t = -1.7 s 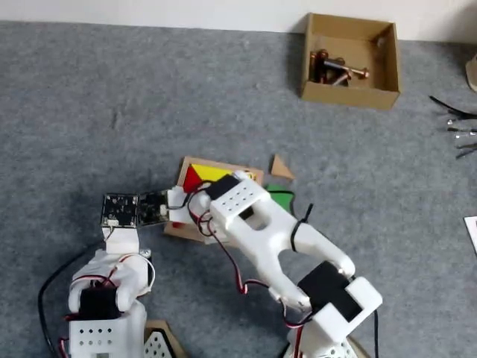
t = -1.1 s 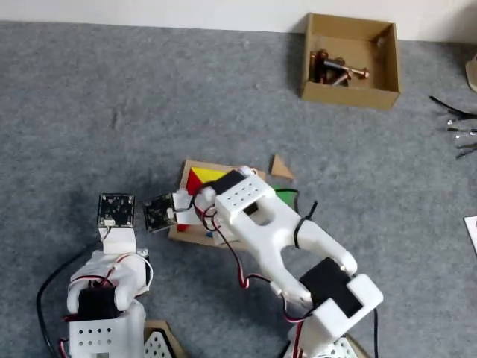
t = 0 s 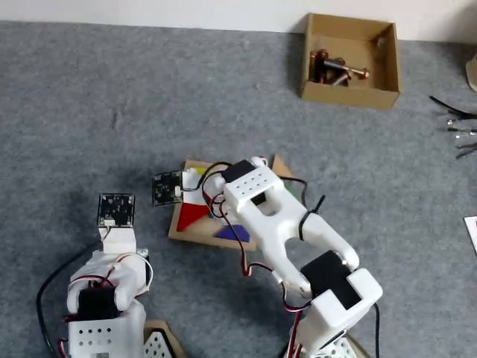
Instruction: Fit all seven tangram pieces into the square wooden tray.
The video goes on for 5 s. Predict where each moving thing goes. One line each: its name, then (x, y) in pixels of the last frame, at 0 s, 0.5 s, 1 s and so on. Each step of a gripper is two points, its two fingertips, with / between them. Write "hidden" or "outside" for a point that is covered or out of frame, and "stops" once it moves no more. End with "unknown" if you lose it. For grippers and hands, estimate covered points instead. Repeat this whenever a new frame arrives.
right gripper: (214, 214)/(230, 213) (216, 209)/(231, 209) (219, 204)/(232, 205) (220, 204)/(231, 206) (220, 211)/(228, 213) (219, 217)/(225, 219) (217, 214)/(223, 217) (216, 213)/(222, 216) (224, 215)/(230, 218) (243, 204)/(248, 208) (267, 182)/(272, 188)

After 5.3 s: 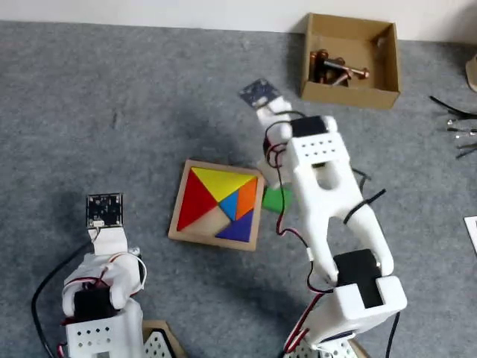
right gripper: (281, 169)/(287, 175) (281, 172)/(291, 186) (284, 171)/(295, 189) (278, 181)/(295, 196) (267, 196)/(293, 204) (265, 196)/(290, 204) (262, 196)/(284, 204) (239, 194)/(258, 208) (217, 203)/(234, 219) (208, 210)/(224, 226) (209, 210)/(224, 227)

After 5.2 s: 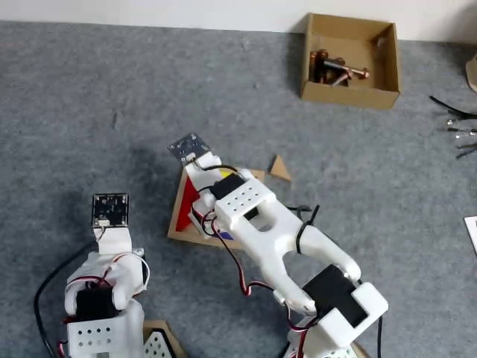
right gripper: (209, 210)/(224, 227) (207, 213)/(222, 230) (205, 212)/(221, 230) (205, 211)/(222, 231) (207, 211)/(225, 230) (219, 205)/(235, 226) (267, 182)/(279, 204) (277, 159)/(288, 181) (275, 155)/(286, 176) (271, 155)/(284, 175) (273, 159)/(284, 177)

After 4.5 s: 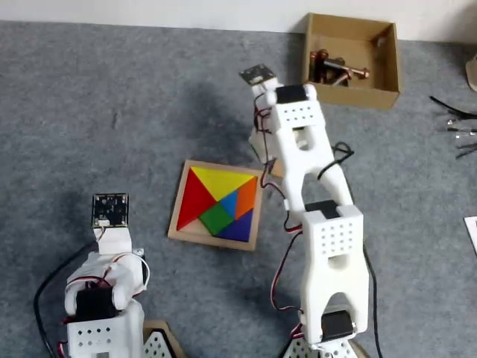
right gripper: (271, 155)/(284, 175) (273, 159)/(284, 177) (274, 163)/(285, 178) (275, 163)/(285, 178) (275, 163)/(284, 178) (276, 164)/(284, 178) (281, 165)/(288, 177) (281, 168)/(286, 176) (274, 163)/(276, 174) (267, 158)/(267, 171) (271, 154)/(270, 171)

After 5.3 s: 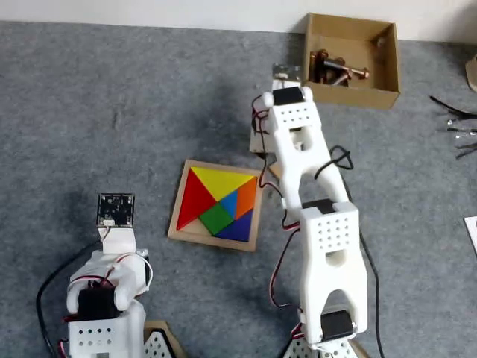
small tan triangle: (279, 169) (279, 169) (280, 169) (279, 169) (278, 165) (270, 165) (257, 169) hidden hidden hidden hidden
right gripper: (274, 153)/(273, 171) (275, 160)/(273, 178) (277, 161)/(276, 178) (278, 163)/(277, 177) (277, 158)/(277, 172) (269, 158)/(270, 172) (254, 161)/(259, 175) (239, 183)/(247, 195) (214, 210)/(225, 219) (204, 219)/(215, 227) (201, 221)/(212, 229)

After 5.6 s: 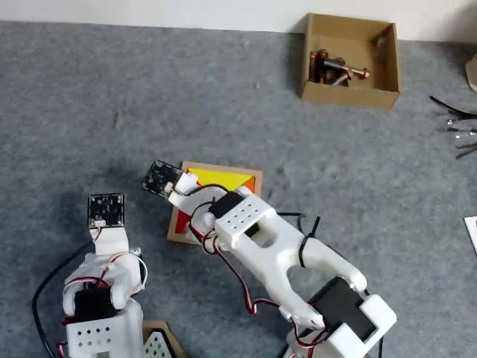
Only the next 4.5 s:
right gripper: (197, 225)/(209, 231) (196, 224)/(208, 231) (195, 223)/(207, 231) (195, 223)/(209, 231) (198, 222)/(211, 231) (200, 221)/(213, 230) (199, 224)/(212, 232) (195, 231)/(206, 238) (190, 239)/(200, 243) (188, 242)/(197, 245)

